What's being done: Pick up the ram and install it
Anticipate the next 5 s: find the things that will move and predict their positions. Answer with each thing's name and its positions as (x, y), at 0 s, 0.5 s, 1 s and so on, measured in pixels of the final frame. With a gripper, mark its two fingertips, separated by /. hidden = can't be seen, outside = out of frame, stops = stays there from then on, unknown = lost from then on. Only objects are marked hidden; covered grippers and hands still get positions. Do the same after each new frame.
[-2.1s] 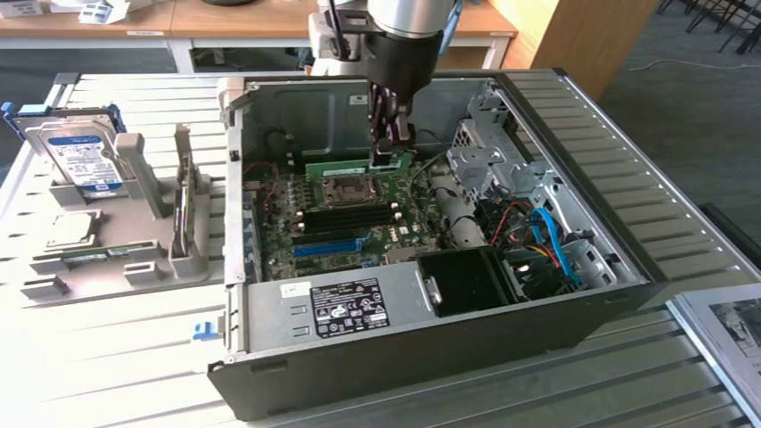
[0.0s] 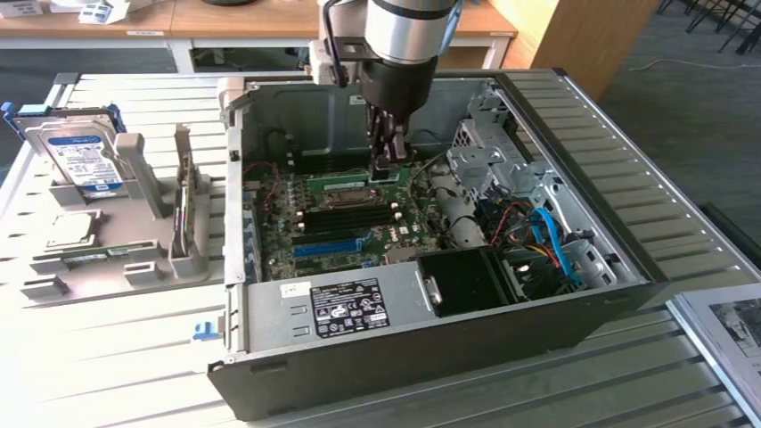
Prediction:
green RAM stick: (359, 182) (359, 186) (360, 189) (360, 192) (360, 196) (359, 199) stops
black robot gripper: (382, 178)/(380, 174) (380, 182)/(380, 178) (380, 185)/(380, 181) (380, 189)/(380, 184) (379, 192)/(379, 187) (378, 195)/(378, 190) stops

